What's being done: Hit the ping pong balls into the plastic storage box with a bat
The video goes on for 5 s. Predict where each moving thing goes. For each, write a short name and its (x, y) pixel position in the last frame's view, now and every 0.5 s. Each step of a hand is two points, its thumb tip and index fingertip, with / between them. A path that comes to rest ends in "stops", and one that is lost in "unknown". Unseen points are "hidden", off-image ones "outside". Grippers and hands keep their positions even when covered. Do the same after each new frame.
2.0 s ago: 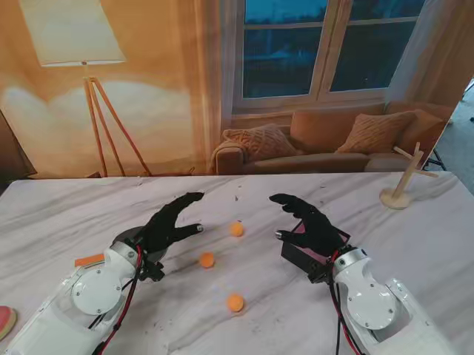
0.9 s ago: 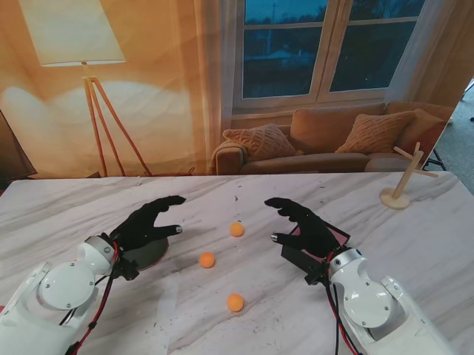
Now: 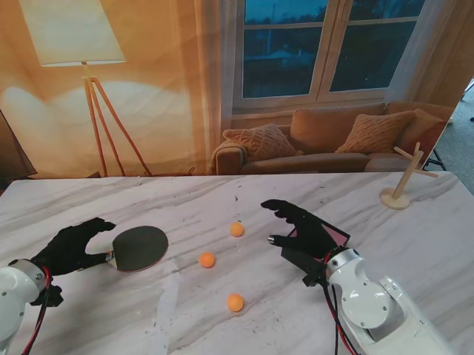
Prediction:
ping pong bat with orange handle: (130, 251) (130, 251) (130, 251) (130, 251) (130, 251) (130, 250) (126, 257) (126, 251) (124, 245) (121, 237) (114, 231)
left robot hand: (110, 257)/(115, 226) (90, 273)/(98, 240) (92, 271)/(99, 246) (97, 267)/(104, 245) (93, 268)/(100, 249) (91, 266)/(96, 251) (84, 270)/(90, 255) (81, 257)/(87, 243) (83, 248)/(87, 235) (85, 235)/(89, 223) (87, 222)/(90, 215)

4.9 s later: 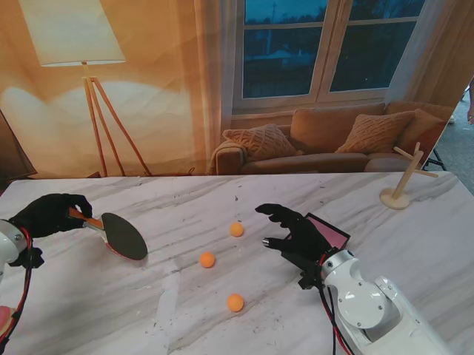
ping pong bat with orange handle: (113, 231) (116, 229) (122, 225) (126, 224) (129, 224) (132, 223) (133, 224) (132, 223) stops
left robot hand: (85, 223)/(89, 216) (93, 217)/(97, 211) (106, 207)/(111, 201) (115, 206)/(120, 199) (121, 208)/(126, 200) (128, 209)/(131, 200) (132, 209)/(131, 203) (133, 210)/(135, 201) (133, 212)/(138, 200) (131, 215)/(135, 204) (128, 217)/(133, 207)

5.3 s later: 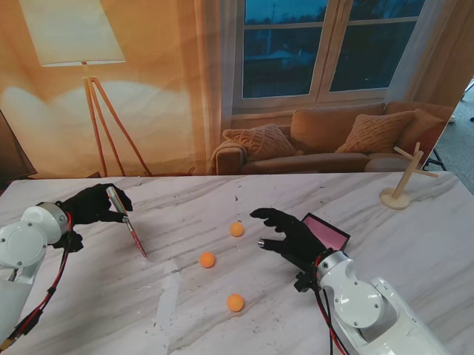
ping pong bat with orange handle: (128, 224) (127, 223) (127, 223) (126, 226) (126, 228) (127, 227) (125, 226) (124, 227) (127, 229) (137, 227) (149, 222)
left robot hand: (127, 219)/(131, 209) (125, 219)/(129, 210) (125, 221)/(128, 213) (128, 223)/(127, 216) (131, 226)/(130, 217) (132, 228)/(134, 218) (132, 227)/(134, 219) (131, 225)/(132, 218) (134, 225)/(134, 220) (145, 218)/(141, 214) (156, 210)/(152, 208)
right robot hand: (258, 243)/(250, 214) (258, 243)/(250, 215) (258, 243)/(250, 215) (258, 243)/(250, 215) (258, 243)/(250, 215) (258, 243)/(250, 215) (258, 243)/(250, 215) (259, 243)/(251, 215) (259, 243)/(251, 214) (260, 242)/(252, 213) (262, 231)/(256, 210)

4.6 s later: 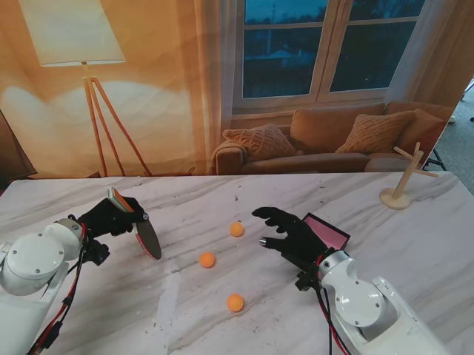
ping pong bat with orange handle: (139, 226) (153, 221) (162, 216) (164, 216) (163, 217) (159, 217) (156, 217) stops
orange ping pong ball: (236, 229) (236, 229) (236, 229) (236, 229) (236, 229) (236, 229) (236, 229) (240, 234) (244, 238) (244, 239) (246, 244)
left robot hand: (147, 216)/(143, 212) (159, 208)/(154, 207) (167, 201)/(163, 203) (168, 201)/(165, 205) (167, 202)/(164, 206) (163, 202)/(160, 207) (159, 202)/(156, 208) stops
right robot hand: (260, 242)/(253, 213) (263, 228)/(257, 210) (264, 212)/(260, 201) (255, 206)/(253, 197) (246, 210)/(243, 203) (237, 224)/(229, 211) (231, 237)/(222, 222) (232, 242)/(225, 229) (235, 244)/(229, 233) (241, 250)/(234, 240) (245, 255)/(236, 246)

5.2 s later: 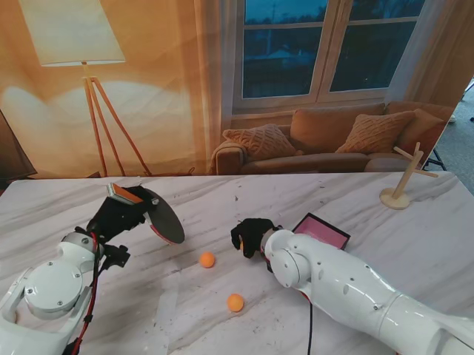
ping pong bat with orange handle: (154, 213) (153, 213) (155, 214) (161, 213) (172, 214) (193, 213) (217, 213) (234, 219) (241, 221) (244, 221) (248, 223)
orange ping pong ball: (247, 245) (247, 244) (247, 244) (245, 233) (251, 220) (272, 207) (294, 197) (306, 183) (306, 175) (301, 179) (299, 183)
left robot hand: (157, 201)/(153, 206) (156, 202)/(153, 206) (158, 202)/(154, 207) (163, 200)/(160, 206) (174, 200)/(170, 205) (193, 197)/(190, 203) (217, 195)/(214, 202) (231, 202)/(228, 209) (238, 205)/(235, 212) (240, 205)/(236, 212) (244, 209)/(240, 215)
right robot hand: (247, 256)/(237, 248) (246, 255)/(237, 247) (247, 255)/(238, 248) (244, 243)/(235, 236) (249, 230)/(240, 222) (269, 216)/(261, 209) (290, 205)/(283, 197) (300, 191)/(294, 182) (299, 182)/(293, 174) (294, 187)/(289, 179) (291, 191)/(287, 183)

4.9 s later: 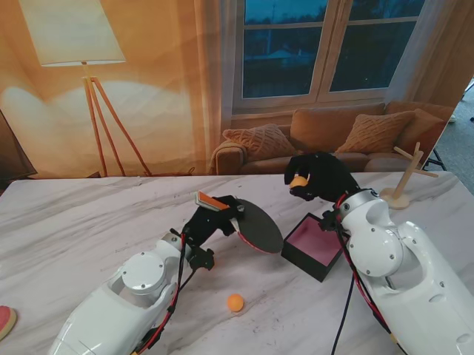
ping pong bat with orange handle: (247, 223) (252, 227) (250, 225) (246, 225) (247, 223) (248, 221) (249, 221) (251, 222) (232, 224) (204, 222) (186, 217)
orange ping pong ball: (298, 183) (299, 181) (296, 185) (292, 183) (290, 182) (287, 182) (297, 199) (326, 243) (330, 252) hidden (331, 250)
left robot hand: (243, 208)/(239, 214) (247, 216)/(244, 219) (245, 214)/(241, 217) (242, 215)/(238, 217) (243, 213)/(239, 215) (243, 211)/(240, 213) (245, 210)/(241, 212) (247, 211)/(243, 213) (232, 213)/(227, 215) (206, 209)/(201, 211) (187, 206)/(183, 208)
right robot hand: (291, 192)/(287, 183) (292, 188)/(287, 180) (289, 192)/(284, 184) (285, 190)/(280, 182) (283, 190)/(278, 181) (281, 189)/(275, 179) (281, 189)/(275, 176) (282, 188)/(276, 172) (283, 195)/(277, 177) (276, 218)/(270, 201) (258, 253)/(249, 236)

